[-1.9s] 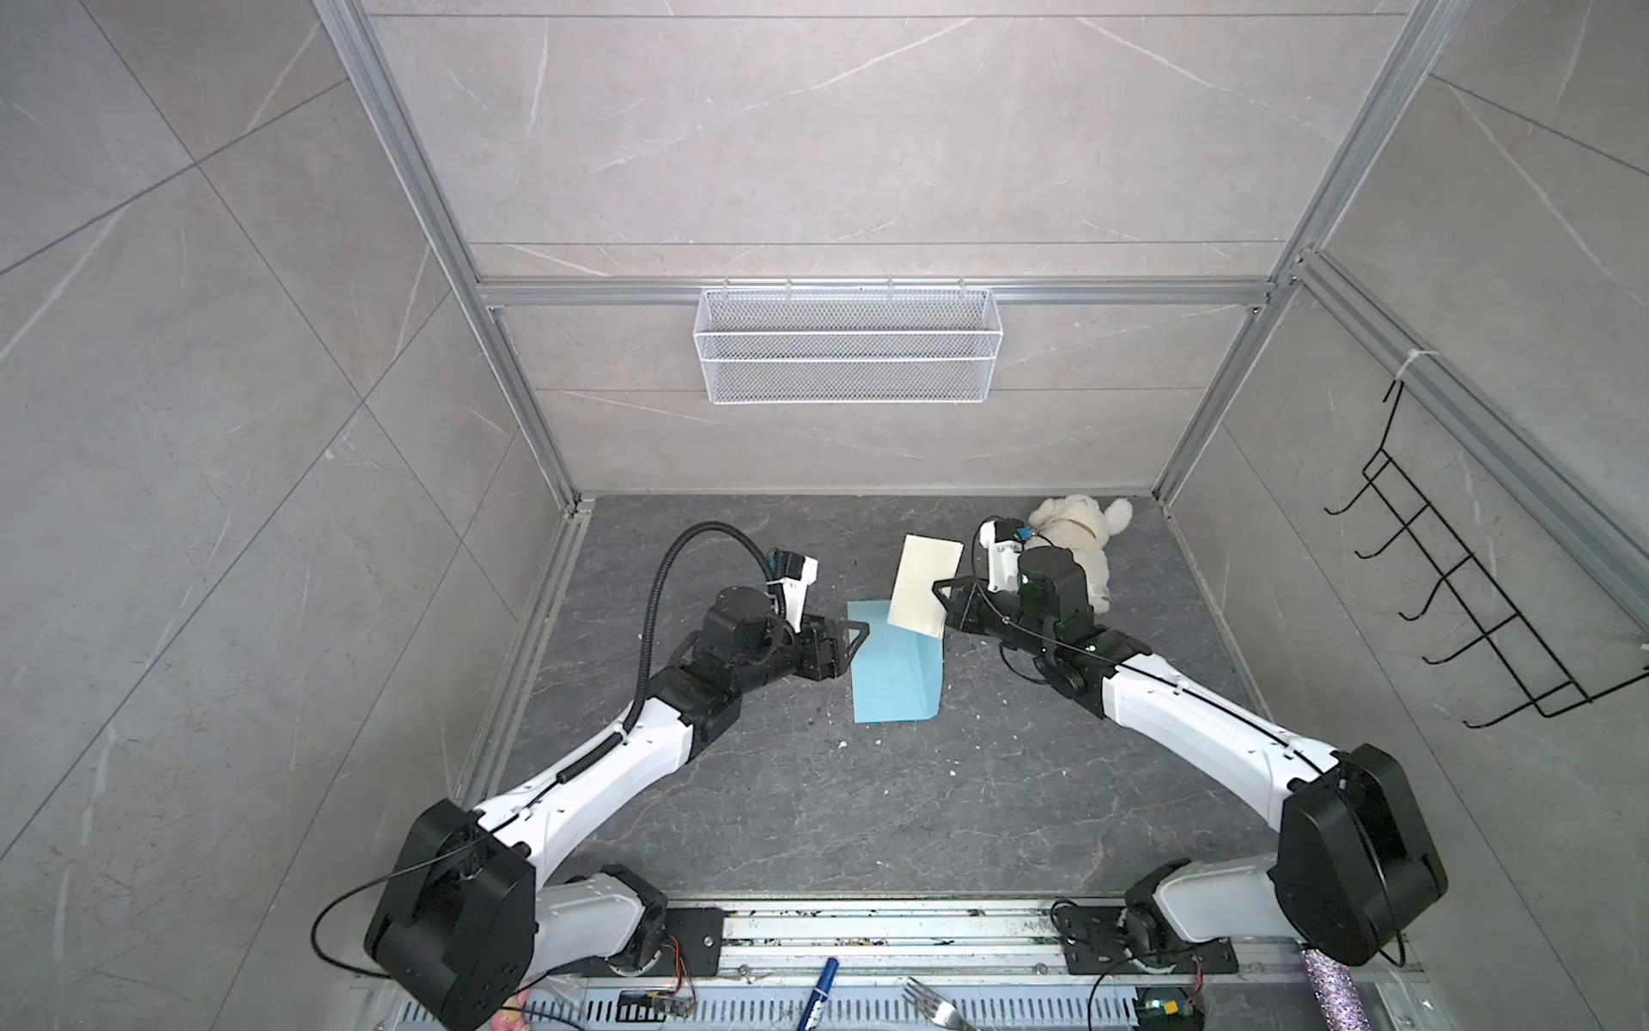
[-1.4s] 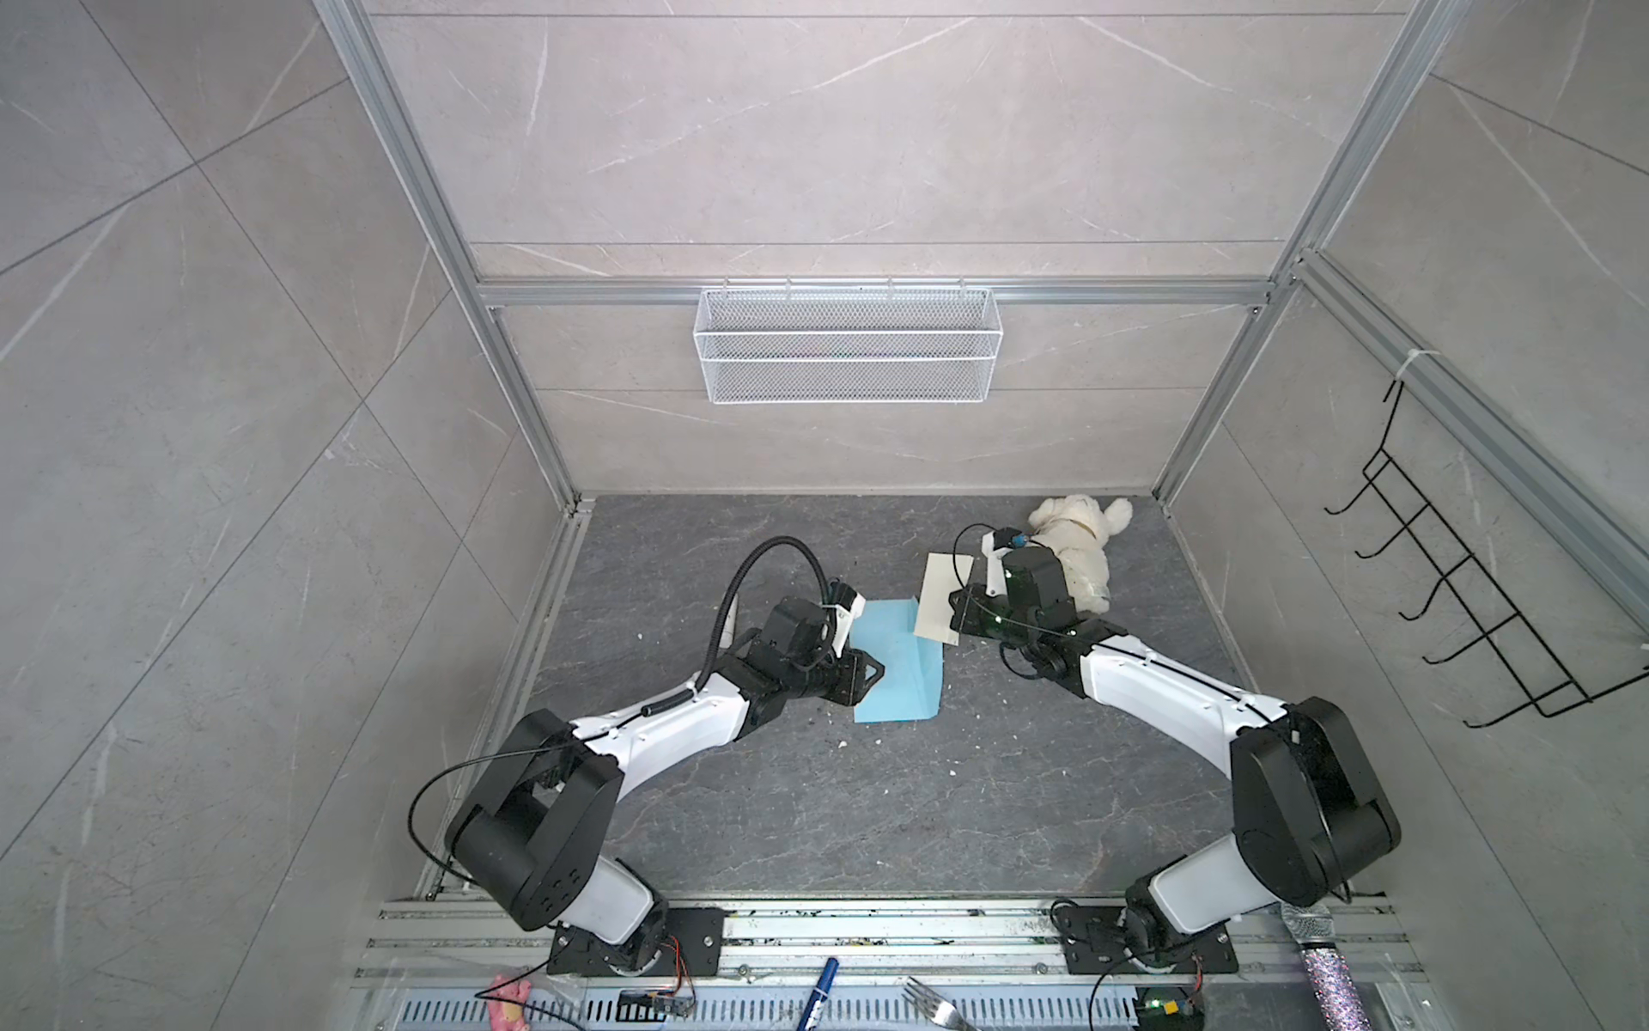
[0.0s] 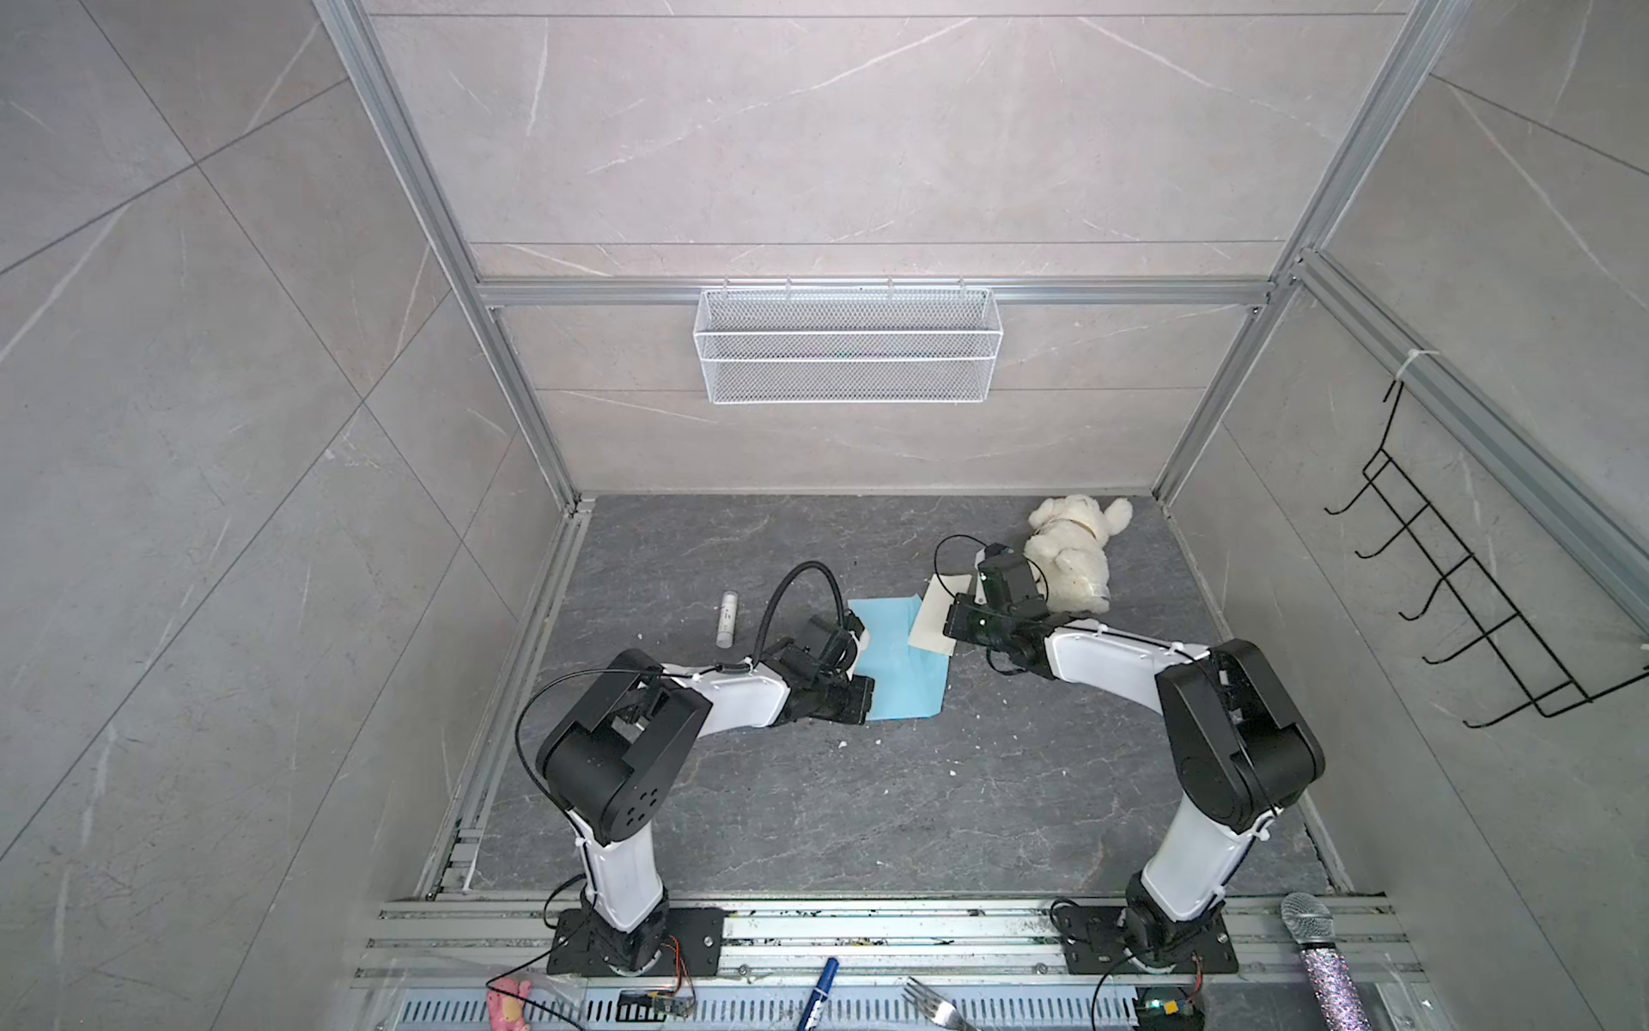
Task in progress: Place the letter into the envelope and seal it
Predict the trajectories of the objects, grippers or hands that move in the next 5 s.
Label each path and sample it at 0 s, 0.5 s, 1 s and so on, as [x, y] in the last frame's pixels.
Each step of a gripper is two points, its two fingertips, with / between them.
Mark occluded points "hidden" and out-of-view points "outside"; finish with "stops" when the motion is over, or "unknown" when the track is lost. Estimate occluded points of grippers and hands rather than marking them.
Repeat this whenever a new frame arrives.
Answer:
cream paper letter: [938, 613] [938, 617] [937, 621] [935, 629] [935, 635] [935, 642] [933, 644] [933, 650] stops
left gripper: [873, 680]/[866, 714] [876, 678]/[868, 711] [876, 678]/[868, 711] [876, 678]/[868, 711] [876, 678]/[868, 711] [876, 678]/[868, 711] [876, 678]/[868, 711] [879, 675]/[871, 709] [879, 675]/[871, 709] [867, 669]/[861, 691] [861, 666]/[858, 679]
right gripper: [948, 616]/[946, 626] [947, 617]/[945, 627] [946, 621]/[943, 631] [946, 629]/[943, 639] [947, 635]/[944, 645] [948, 642]/[946, 652] [943, 642]/[940, 652] [938, 644]/[938, 655] stops

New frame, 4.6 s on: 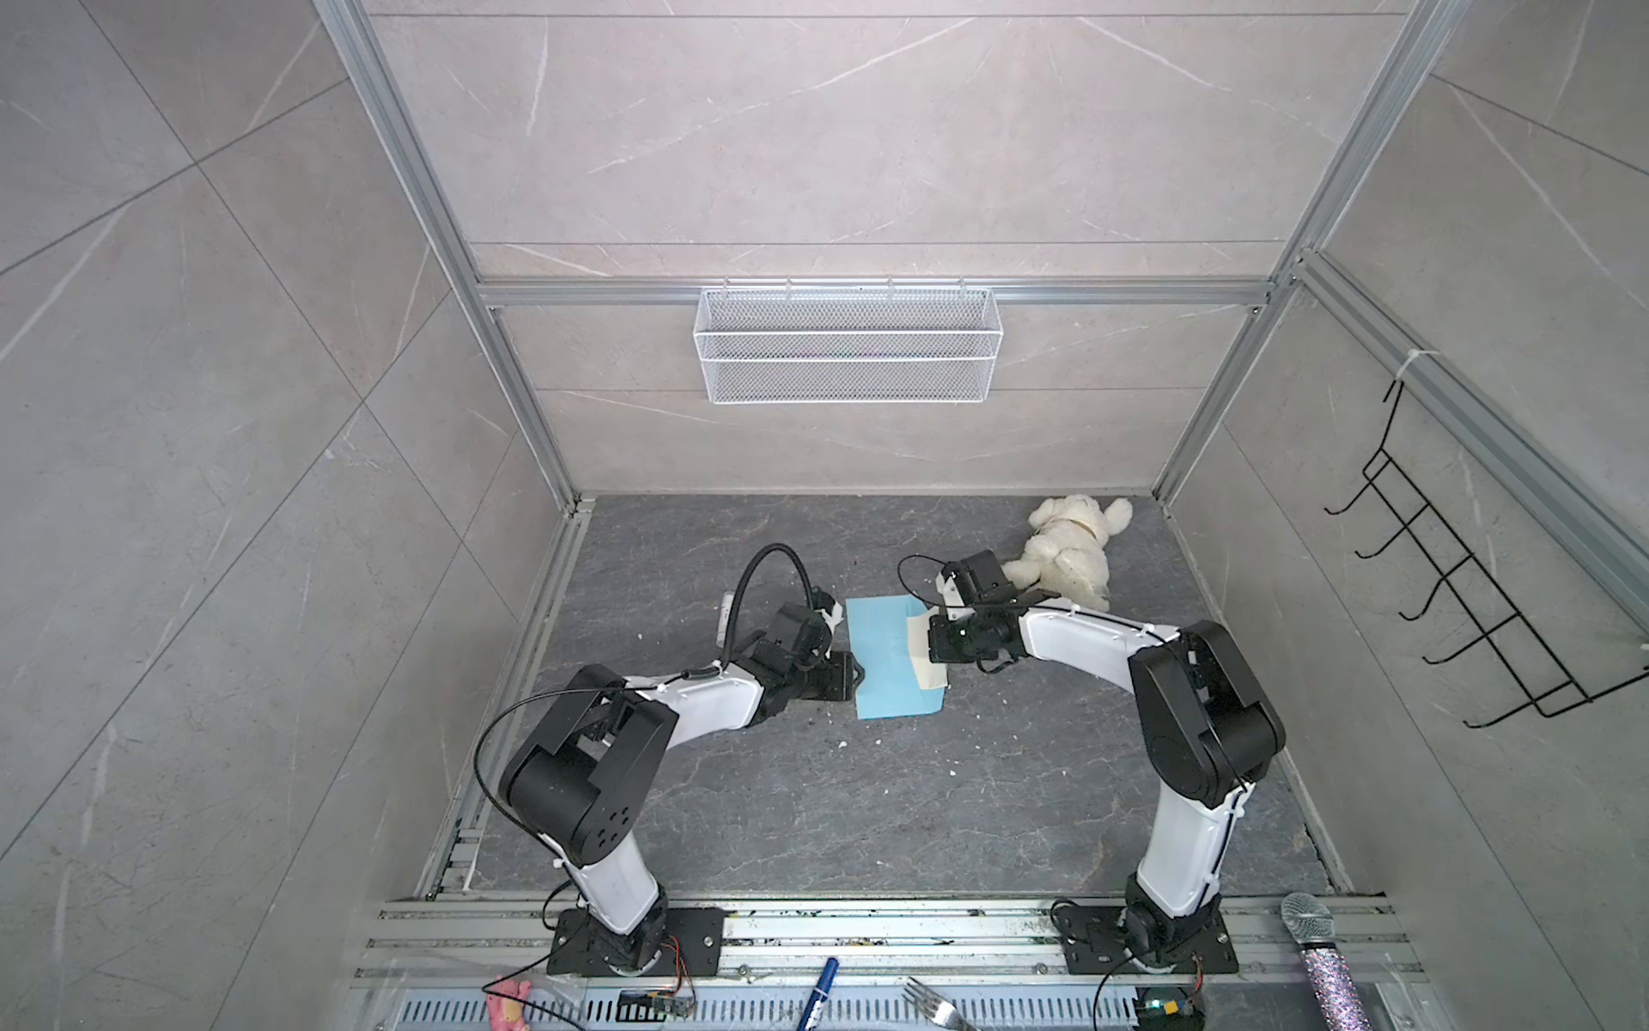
left gripper: [863, 668]/[858, 686] [861, 665]/[858, 677] [866, 660]/[861, 672] [868, 655]/[863, 668] [871, 655]/[866, 665] stops

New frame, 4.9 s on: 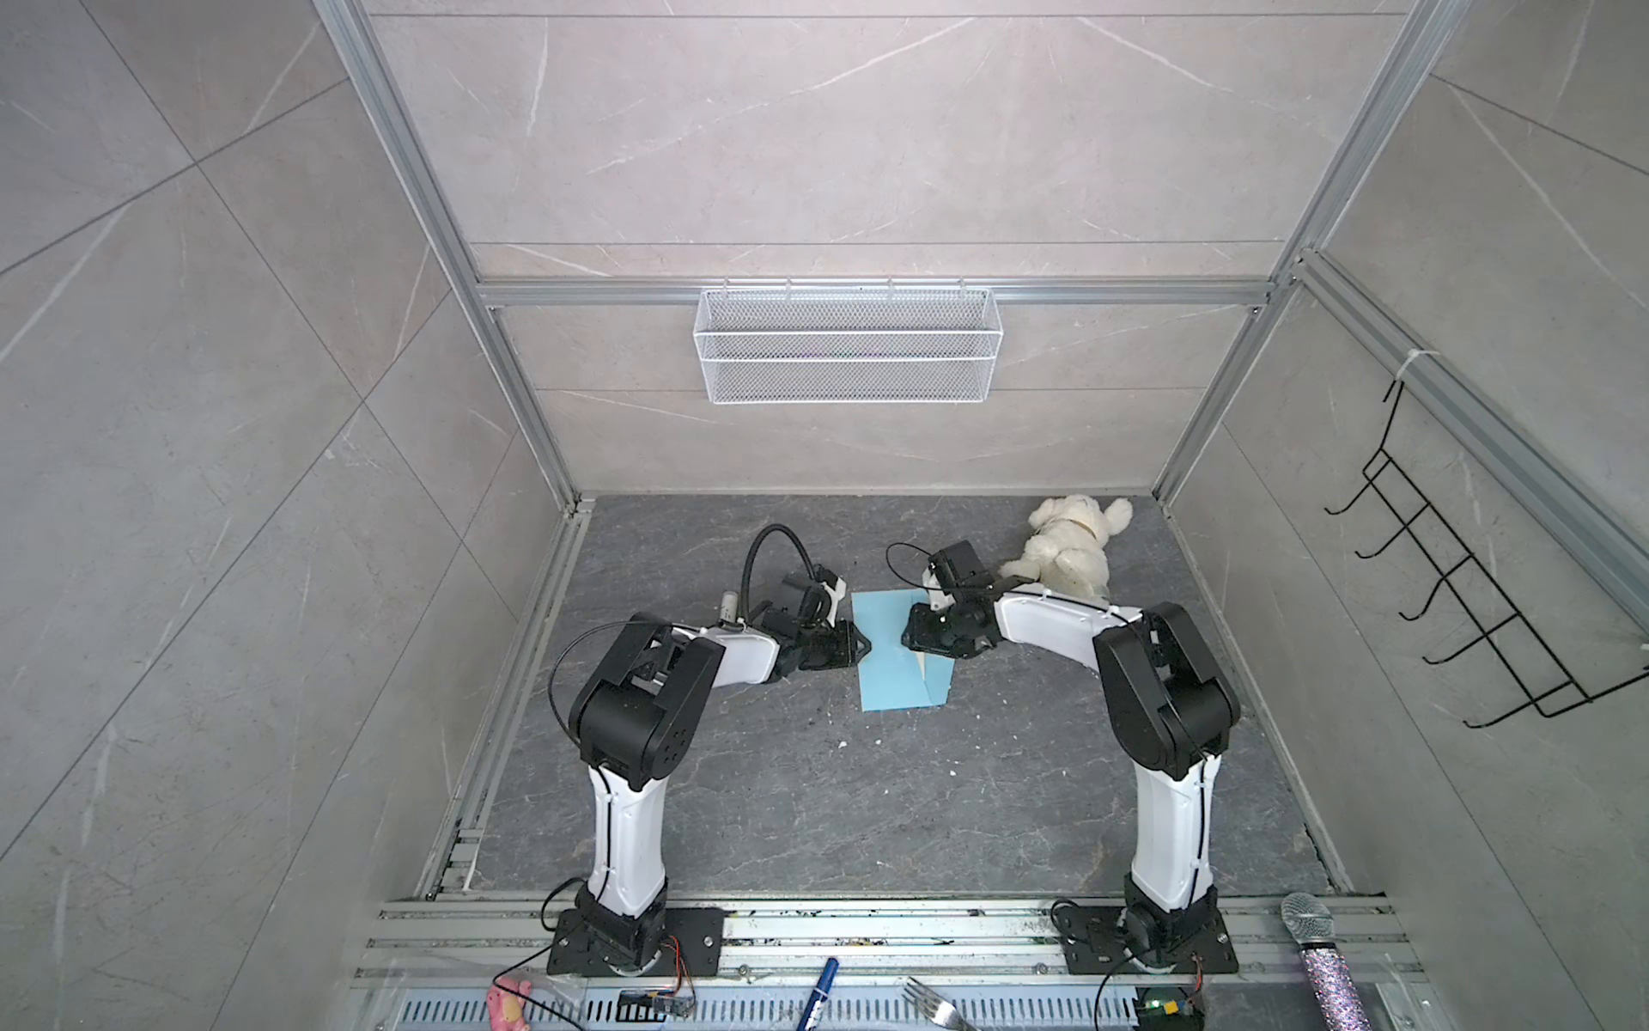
left gripper: [871, 642]/[866, 652] [873, 642]/[868, 652] [873, 639]/[868, 649] [873, 637]/[868, 647] [867, 628]/[861, 642] [842, 588]/[833, 617] [804, 601]/[799, 633] [795, 602]/[791, 640] [805, 598]/[799, 642] stops
right gripper: [902, 637]/[907, 644] [896, 637]/[901, 644] [894, 636]/[899, 644] [891, 634]/[897, 642] [895, 616]/[904, 630] [924, 558]/[937, 587] [943, 577]/[956, 608] [951, 586]/[964, 618] [947, 589]/[960, 620] [930, 596]/[944, 617] [912, 603]/[928, 613]

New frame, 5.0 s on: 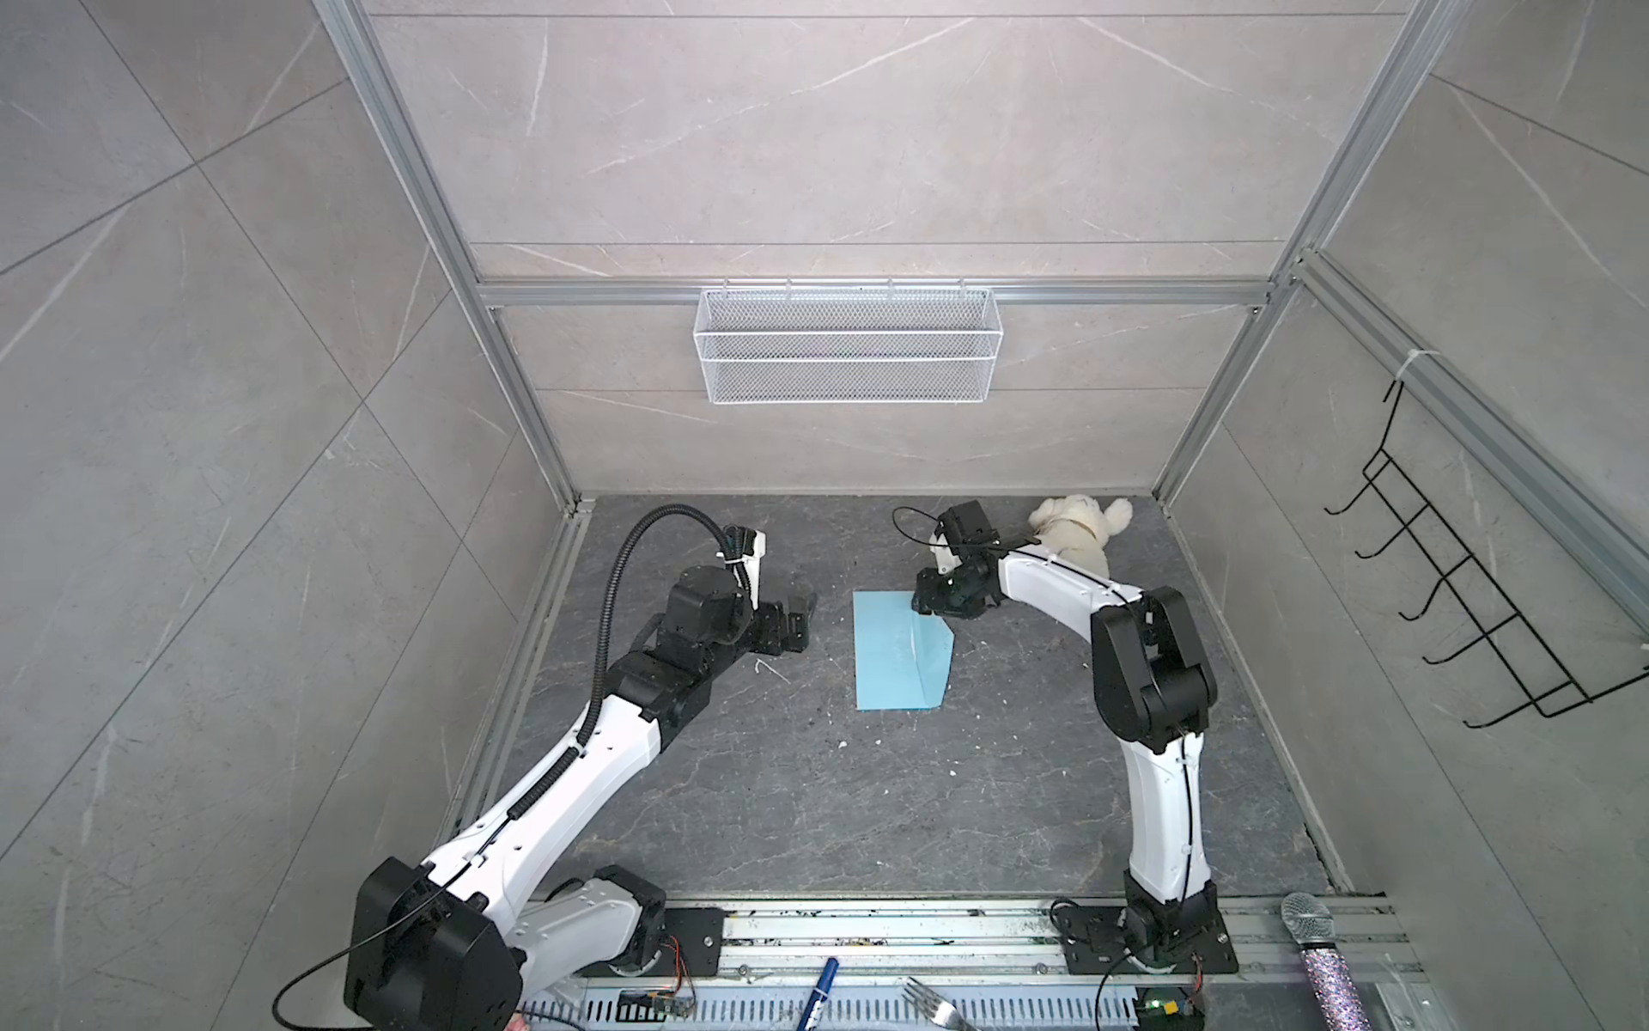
light blue envelope: [902, 650] [894, 652] [903, 637] [926, 592] [954, 627] [961, 674] [961, 685] [961, 686] [960, 686] [950, 687] [928, 691]
left gripper: [814, 598]/[804, 644] [807, 606]/[796, 657] [806, 612]/[796, 662] [804, 615]/[794, 667] [808, 618]/[796, 670] [811, 633]/[796, 685] [810, 655]/[794, 705] [807, 664]/[792, 713] [808, 671]/[792, 720] stops
right gripper: [912, 603]/[928, 613] [920, 613]/[933, 624] [930, 605]/[941, 615] [954, 578]/[962, 586] [934, 623]/[944, 631] [918, 707]/[928, 704] [944, 687]/[962, 715] [975, 639]/[984, 671] [981, 652]/[997, 668] [969, 654]/[992, 666] [951, 652]/[979, 662]

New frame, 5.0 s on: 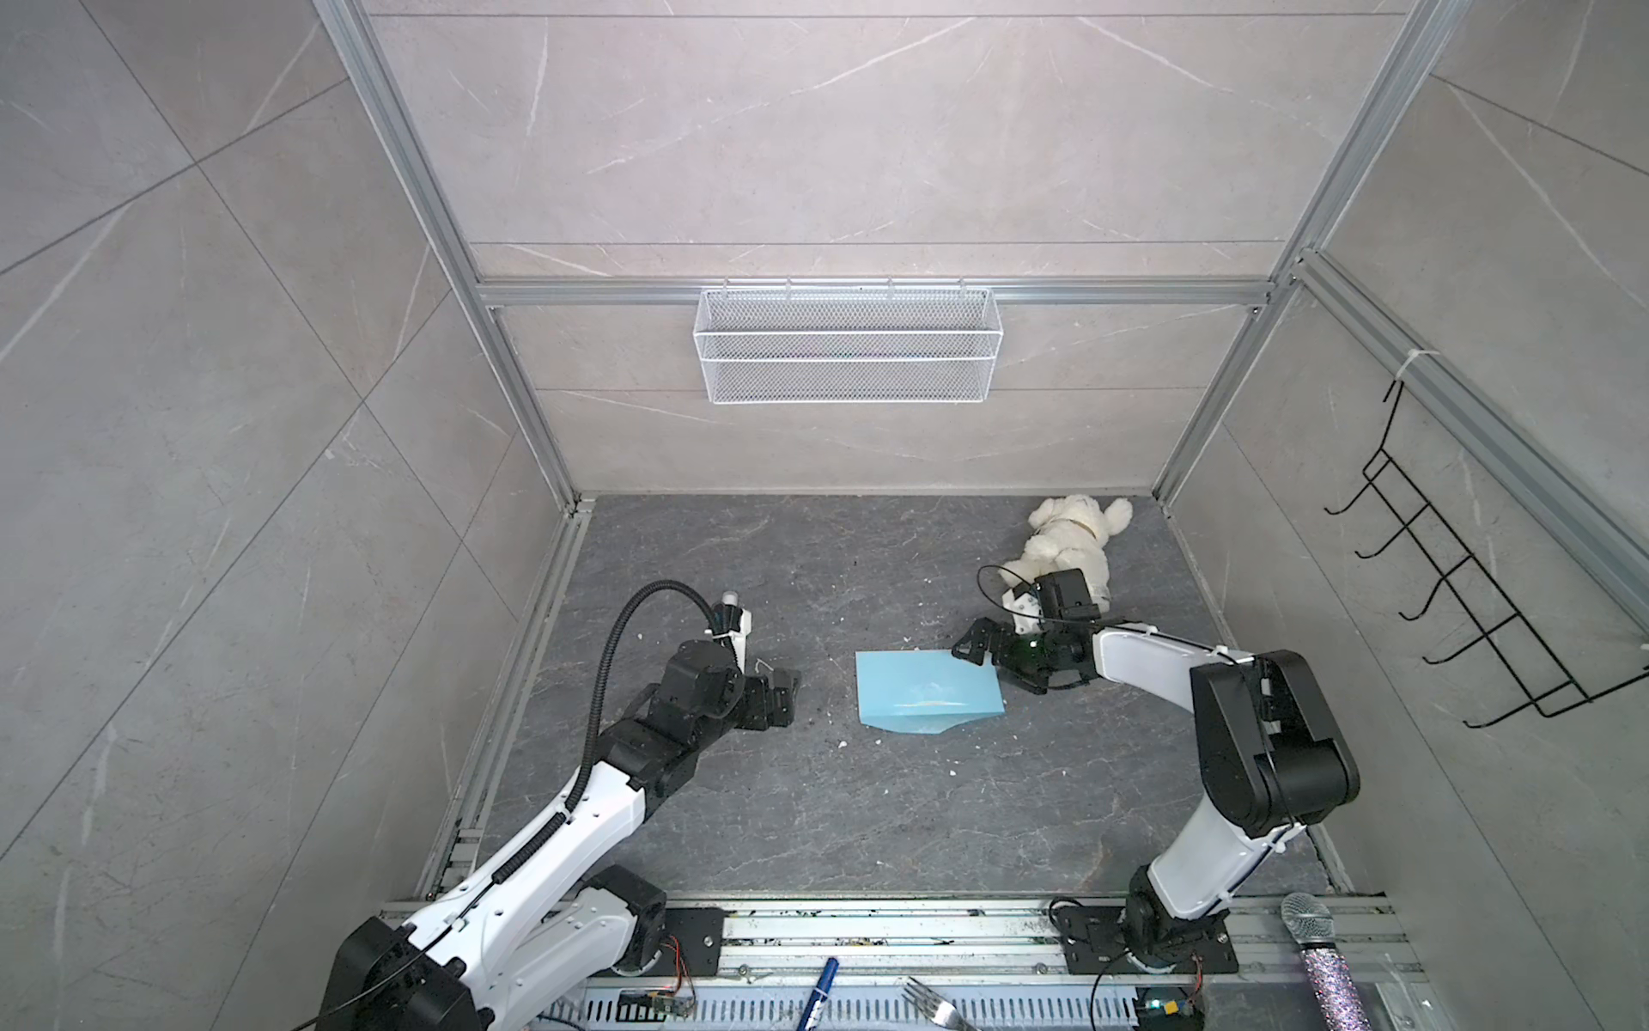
light blue envelope: [928, 691] [894, 691] stops
white glue stick: [727, 621] hidden hidden [727, 621] [727, 621] [727, 621] [727, 621] [763, 588] [845, 637] [863, 668] [865, 673]
left gripper: [799, 675]/[788, 722] [770, 648]/[772, 691] [755, 622]/[757, 661] [714, 634]/[749, 636] [712, 634]/[744, 634] [715, 631]/[741, 631] [719, 629]/[737, 629] [752, 598]/[770, 601] [830, 642]/[845, 657] [848, 668]/[861, 684] [853, 671]/[863, 689]
right gripper: [951, 652]/[979, 662] [920, 657]/[949, 670] [926, 654]/[954, 670] [948, 643]/[972, 668] [949, 655]/[974, 678] [951, 658]/[977, 681] [951, 660]/[977, 683] [948, 652]/[982, 680] [930, 642]/[974, 678] [893, 656]/[941, 684] [871, 663]/[909, 688]

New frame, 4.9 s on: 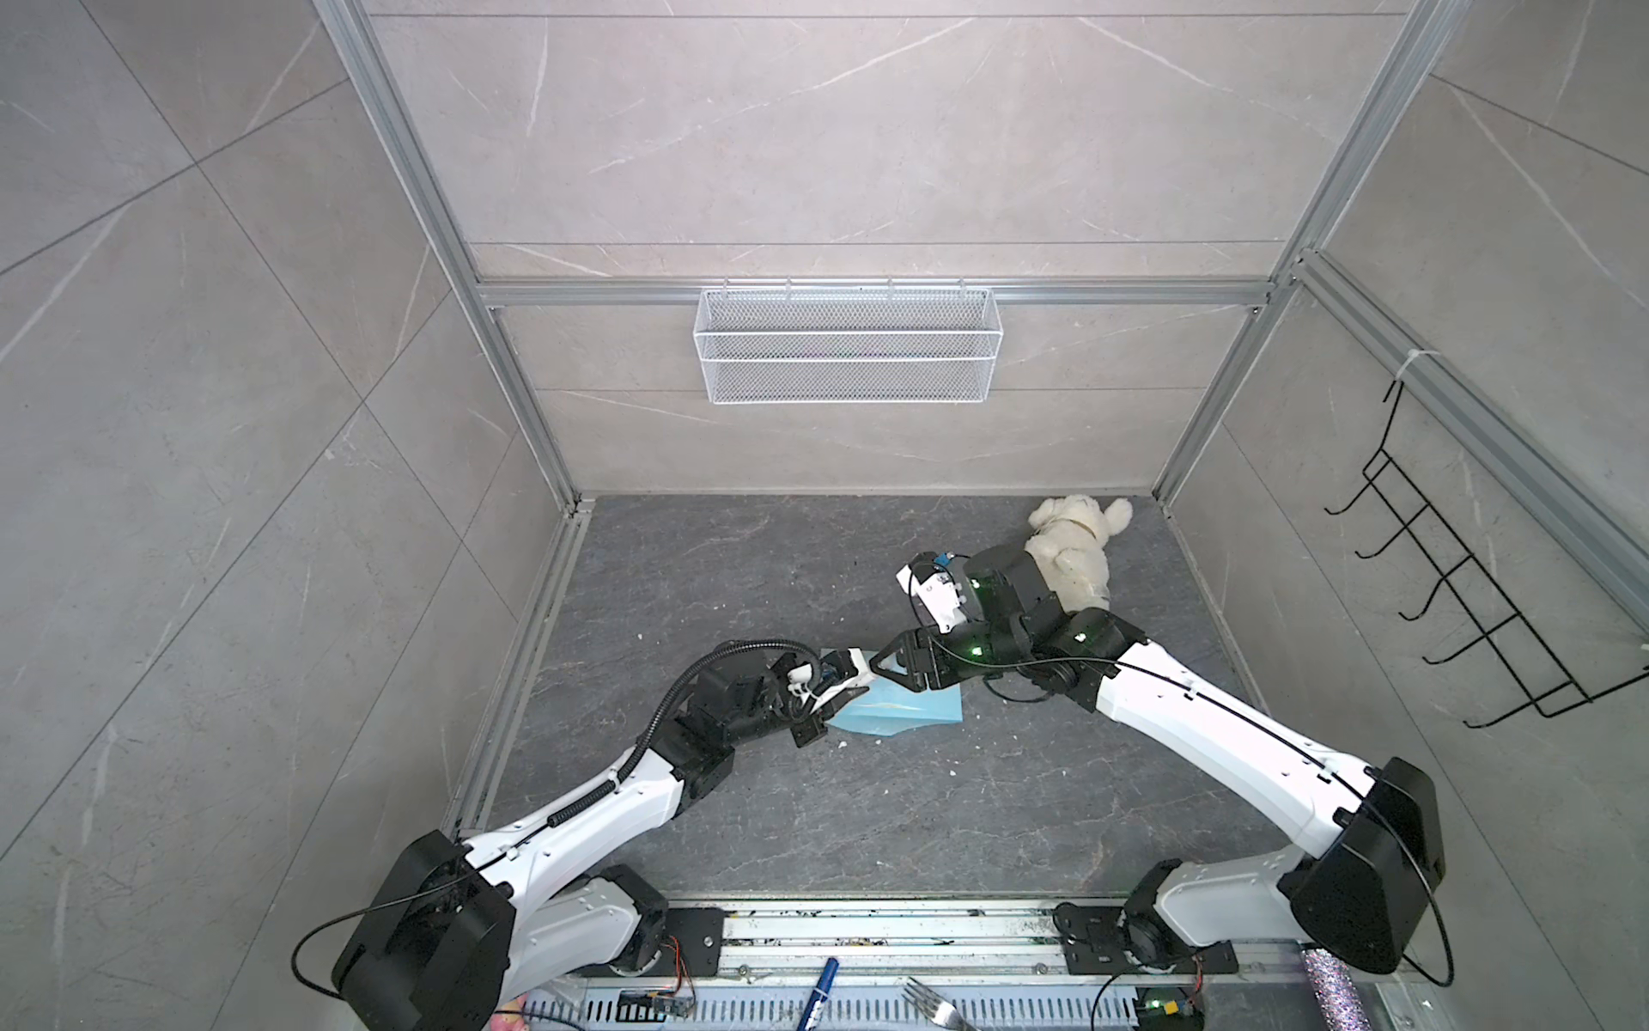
right gripper: [871, 662]/[912, 688] [869, 666]/[898, 685] [874, 672]/[892, 686] [890, 670]/[905, 683] [910, 649]/[928, 664] [953, 626]/[968, 638] [971, 629]/[984, 637] [971, 639]/[987, 644] [961, 645]/[994, 647] [922, 633]/[965, 660] [879, 631]/[928, 670]

